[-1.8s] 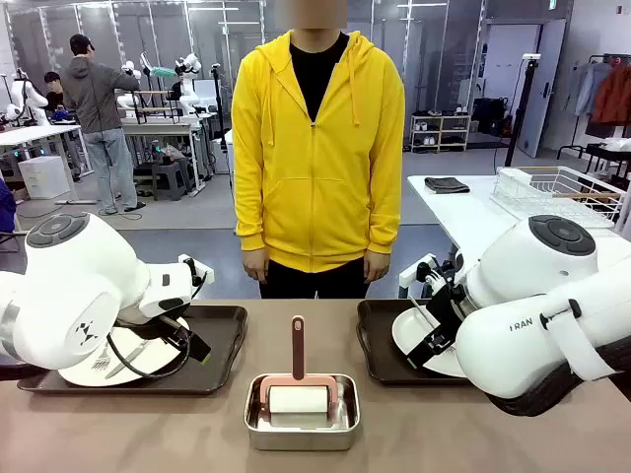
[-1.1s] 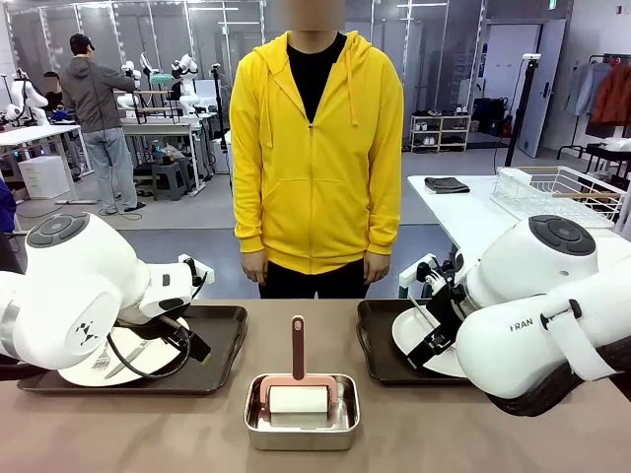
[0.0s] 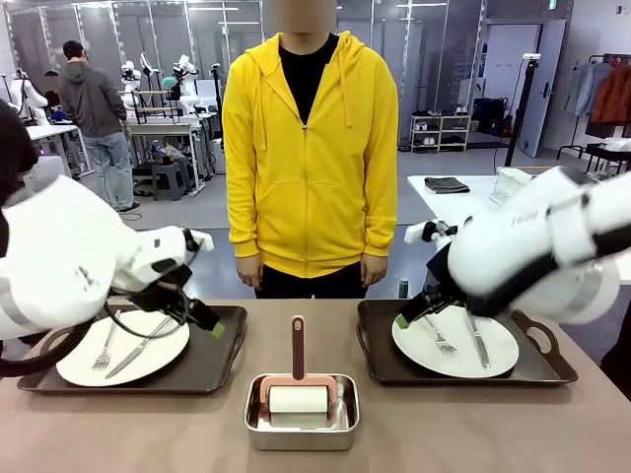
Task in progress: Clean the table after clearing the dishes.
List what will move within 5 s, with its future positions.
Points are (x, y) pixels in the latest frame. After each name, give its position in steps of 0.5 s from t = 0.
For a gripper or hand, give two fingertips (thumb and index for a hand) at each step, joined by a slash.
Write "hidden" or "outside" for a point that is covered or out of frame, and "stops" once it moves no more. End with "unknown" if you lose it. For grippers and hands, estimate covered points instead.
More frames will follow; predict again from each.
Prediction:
dark brown tray: (463, 342) (463, 342) (463, 342) (463, 342) (463, 342) (463, 342) (449, 335) (400, 305) (395, 274) (428, 240) (457, 217)
white plate: (456, 341) (456, 341) (456, 341) (456, 341) (456, 341) (456, 341) (445, 334) (399, 302) (393, 270) (430, 237) (457, 214)
silver fork: (434, 328) (434, 328) (434, 328) (434, 328) (434, 328) (434, 328) (425, 324) (381, 297) (378, 267) hidden hidden
silver knife: (477, 336) (477, 336) (477, 336) (477, 336) (477, 336) (477, 336) (468, 329) (416, 294) (396, 263) hidden hidden
hand on the left: (261, 282)/(258, 289) (258, 284)/(254, 291) (247, 285)/(243, 291) (246, 289)/(241, 295) (281, 288)/(278, 297) (348, 311)/(344, 334) (360, 310)/(349, 337) (333, 295)/(329, 322) (345, 266)/(345, 296) (399, 231)/(398, 255) (459, 220)/(456, 232)
hand on the right: (362, 279)/(364, 287) (359, 279)/(361, 286) (343, 273)/(353, 283) (351, 276)/(360, 287) (451, 277)/(460, 287) (540, 314)/(560, 336) (511, 309)/(525, 315) (446, 274)/(453, 279) (422, 242)/(425, 249) (434, 212)/(436, 219) outside
robot's left gripper: (219, 332)/(188, 319) (155, 270)/(141, 283) (24, 264)/(11, 290) outside outside stops
robot's right gripper: (434, 310)/(402, 323) (453, 286)/(437, 269) (588, 291)/(575, 261) outside outside outside outside outside (566, 258)/(544, 234) (458, 242)/(434, 236) (367, 275)/(347, 285)

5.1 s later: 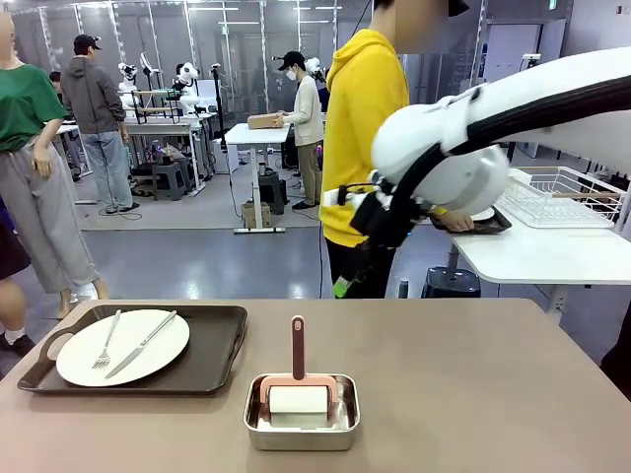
pink lint roller: (299, 382) (299, 382) (299, 382) (299, 382) (299, 382) (299, 381) (299, 376) (307, 327) (355, 279) (393, 306) (396, 333)
dark brown tray: (461, 214) (473, 210) stops
white plate: (459, 211) (472, 208) (473, 209) (473, 209) (473, 209) (473, 209) (473, 209) (473, 209) (473, 209) hidden (473, 209)
silver fork: hidden (467, 209) (467, 210) (467, 210) (467, 210) (467, 210) hidden (463, 152) hidden hidden (483, 156)
dark grey cloth: hidden (447, 184) hidden hidden hidden hidden hidden (480, 158) (471, 164) hidden (484, 163)
hand on the left: (470, 221)/(467, 231) (491, 214)/(490, 225) (481, 206)/(474, 216) (481, 206)/(474, 215) (481, 207)/(474, 214) (481, 207)/(473, 213) outside (470, 155)/(466, 166) outside outside (486, 153)/(481, 163)
robot's right gripper: (355, 280)/(336, 293) (315, 304)/(303, 323) (299, 326)/(291, 345) (302, 340)/(296, 359) (301, 351)/(300, 354) (300, 347)/(298, 354) (300, 345)/(299, 350) (314, 292)/(311, 296) (365, 252)/(358, 254) (412, 283)/(404, 281) (422, 317)/(414, 311)

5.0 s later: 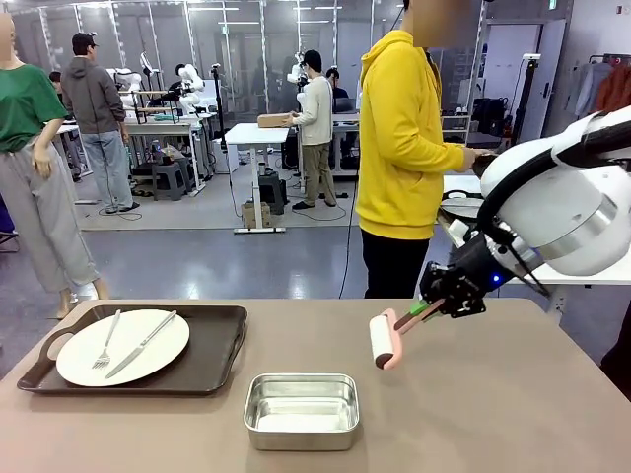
pink lint roller: (396, 333) (382, 349) (386, 354) (390, 360) (394, 366) (423, 368) (454, 369) (494, 370) (536, 371) (558, 362) (549, 336)
silver knife: (470, 206) (470, 206) (470, 206) (470, 206) (470, 206) (481, 172) (483, 160) (482, 162) (480, 166) (512, 132) (512, 171)
dark grey cloth: (484, 163) (490, 168) (481, 167) (473, 166) (464, 165) (479, 162) (483, 166) (482, 167) (480, 169) (455, 166) (446, 169)
hand on the left: (486, 153)/(481, 163) (493, 156)/(486, 164) (485, 171)/(478, 179) (477, 187)/(470, 195) (468, 203)/(462, 211) (482, 167)/(477, 176) (480, 158)/(475, 167) (474, 159)/(470, 168) (468, 160)/(465, 169) (507, 140)/(506, 149) (513, 158)/(511, 168)
robot's right gripper: (422, 317)/(414, 311) (407, 334)/(400, 328) (408, 334)/(401, 329) (410, 340)/(402, 334) (421, 352)/(414, 346) (451, 356)/(445, 350) (483, 356)/(477, 350) (524, 355)/(517, 349) (567, 353)/(559, 347) (586, 342)/(577, 338) (578, 316)/(569, 313)

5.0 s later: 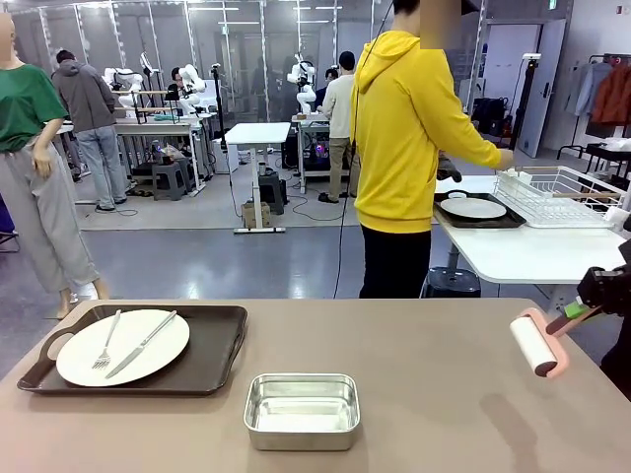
pink lint roller: (549, 336) (548, 336) (546, 336) (546, 336) (486, 334) (411, 332) (346, 340) (296, 364) (297, 373) (299, 382) (299, 383)
white plate: (473, 209) (473, 209) (454, 192) (449, 182) hidden hidden hidden (467, 183) hidden hidden hidden
dark grey cloth: (446, 169) (459, 163) (461, 166) (470, 168) hidden hidden hidden hidden hidden hidden hidden
hand on the left: (513, 158)/(511, 168) (488, 200)/(483, 210) (483, 199)/(479, 207) (479, 182)/(475, 191) outside outside outside (497, 177)/(489, 185) outside outside outside
robot's right gripper: (578, 316)/(569, 313) (574, 317)/(565, 313) (575, 317)/(566, 313) (575, 317)/(566, 313) (528, 295)/(520, 294) (428, 273)/(424, 278) (342, 314)/(341, 321) (296, 330)/(295, 337) (295, 342)/(294, 349) (300, 347)/(298, 356) (308, 328)/(301, 354)

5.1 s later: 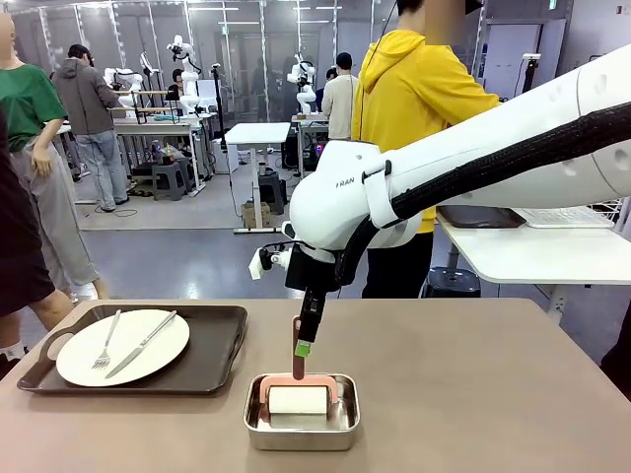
pink lint roller: (299, 382) (298, 395) (298, 405) stops
hand on the left: outside outside outside outside outside outside (365, 249)/(358, 257) (278, 271)/(273, 278) (241, 285)/(236, 292) (250, 289)/(246, 298) (260, 294)/(255, 305)
hand on the right: outside outside outside outside outside (409, 235)/(417, 239) (409, 235)/(411, 242) (391, 261)/(394, 269) (384, 281)/(387, 289) (386, 290)/(390, 299) (387, 300)/(393, 308)
robot's right gripper: (308, 327)/(301, 353) (312, 316)/(305, 344) (314, 318)/(307, 346) (313, 317)/(307, 345) (313, 317)/(307, 344) (327, 300)/(313, 314) (431, 290)/(423, 275) (574, 307)/(575, 279) outside outside outside

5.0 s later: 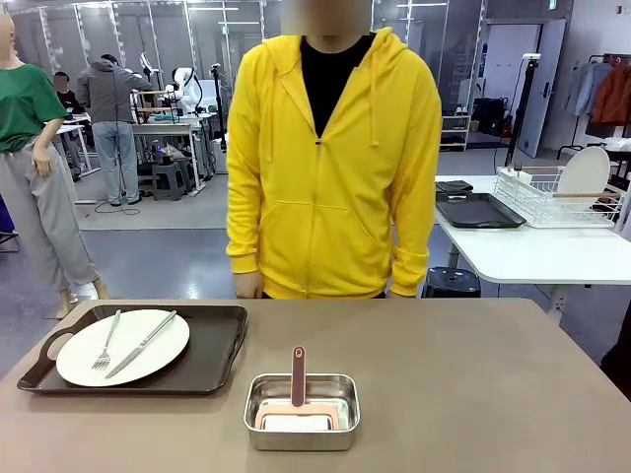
dark brown tray: (137, 350) (137, 350) (137, 350) (232, 309) (327, 267) (408, 232) (433, 221) (457, 209) (473, 203) stops
white plate: (123, 348) (123, 348) (123, 348) (223, 308) (323, 268) (407, 233) (432, 222) (457, 210) (472, 204) (474, 206) (476, 208)
silver fork: (107, 342) (107, 342) (107, 342) (210, 306) (312, 269) (399, 238) (426, 225) (454, 213) (470, 206) stops
silver knife: (140, 346) (140, 346) (140, 346) (233, 307) (325, 268) (405, 235) (431, 223) (457, 210) (474, 204) (475, 207) (476, 209)
hand on the left: (260, 294)/(255, 305) (131, 283)/(118, 293) (69, 321)/(47, 336) (181, 290)/(168, 308) (294, 258)/(290, 280) (391, 231)/(394, 254) (430, 222)/(429, 241) (469, 213)/(465, 227) (491, 208)/(485, 218) (489, 208)/(482, 217) (486, 208)/(479, 216)
hand on the right: (387, 300)/(393, 308) (337, 281)/(343, 289) (231, 325)/(243, 335) (293, 281)/(303, 290) (355, 237)/(364, 245) (405, 202)/(413, 209) outside outside outside outside outside
robot's left gripper: outside outside outside outside outside outside (108, 270)/(85, 287) (214, 282)/(189, 289) (268, 296)/(246, 294) (286, 315)/(270, 310) (289, 315)/(274, 310)

